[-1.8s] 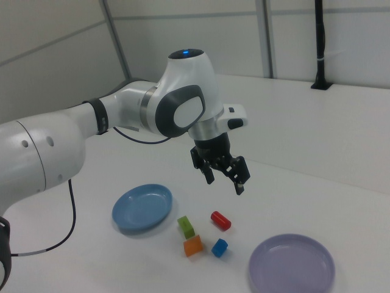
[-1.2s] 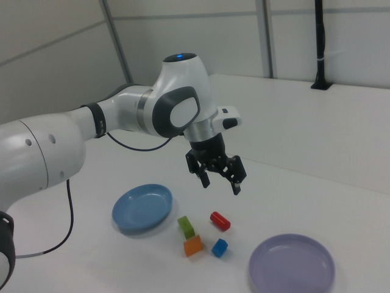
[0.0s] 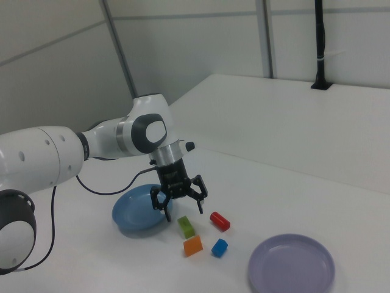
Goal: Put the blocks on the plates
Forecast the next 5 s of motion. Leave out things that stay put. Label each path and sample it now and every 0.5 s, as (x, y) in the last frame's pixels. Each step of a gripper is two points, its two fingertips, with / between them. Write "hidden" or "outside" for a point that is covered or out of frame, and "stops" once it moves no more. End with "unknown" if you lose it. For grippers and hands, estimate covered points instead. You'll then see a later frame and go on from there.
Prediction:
green block: (186, 227) (186, 227) (185, 228) (180, 225) (163, 211) (148, 201) (144, 205) (140, 210) stops
gripper: (201, 213)/(172, 220) (198, 224)/(170, 234) (195, 228)/(176, 235) (191, 231)/(180, 234) (186, 211)/(175, 215) (151, 206)/(141, 209) (141, 209)/(132, 212) (149, 200)/(127, 206) (175, 202)/(147, 205) (199, 232)/(171, 233) (208, 246)/(179, 248)

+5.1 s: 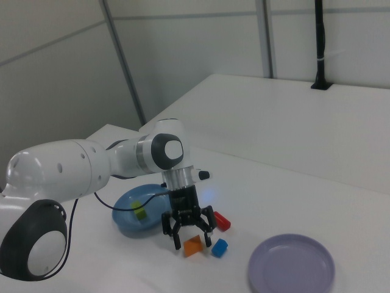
orange block: (193, 246) (193, 239) (192, 231) (183, 222) (171, 212) (159, 203) (156, 201) stops
gripper: (208, 246)/(180, 249) (206, 250)/(189, 252) (206, 241)/(189, 243) (173, 207)/(157, 208) (161, 203)/(147, 205) (165, 198)/(143, 200) (196, 194)/(172, 193) (214, 205)/(196, 196) (222, 219)/(205, 210) (233, 222)/(216, 214) (232, 225)/(217, 218)

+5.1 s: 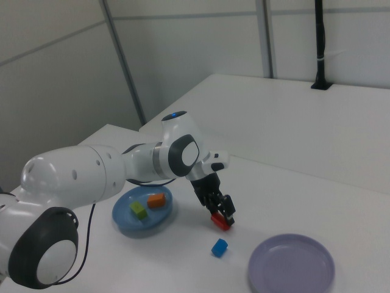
red cylinder: (221, 221) (253, 234) (284, 247) (291, 254) (292, 259) (292, 264) stops
blue cube: (219, 248) (219, 248) (219, 248) (219, 248) (219, 248) (219, 248) (219, 248) (219, 248) (224, 242) (233, 231) (258, 257)
gripper: (231, 224)/(218, 218) (242, 217)/(229, 211) (297, 245)/(282, 234) (305, 264)/(285, 252) (304, 260)/(281, 245) (266, 248)/(238, 238) (232, 239)/(203, 234) (229, 252)/(203, 248) (223, 255)/(211, 254) (237, 240)/(226, 237) (275, 271)/(261, 266)

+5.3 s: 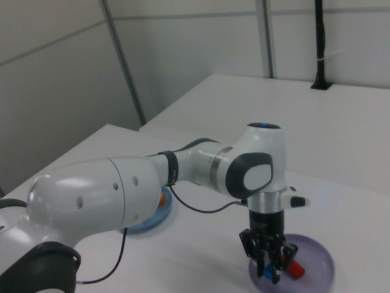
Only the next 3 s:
blue cube: (272, 272) (273, 276) (275, 280) (276, 284) stops
gripper: (276, 281)/(263, 276) (278, 283)/(263, 276) (280, 275)/(259, 267) (260, 224)/(229, 213) (236, 197)/(205, 189) (234, 197)/(203, 189) (233, 197)/(202, 190)

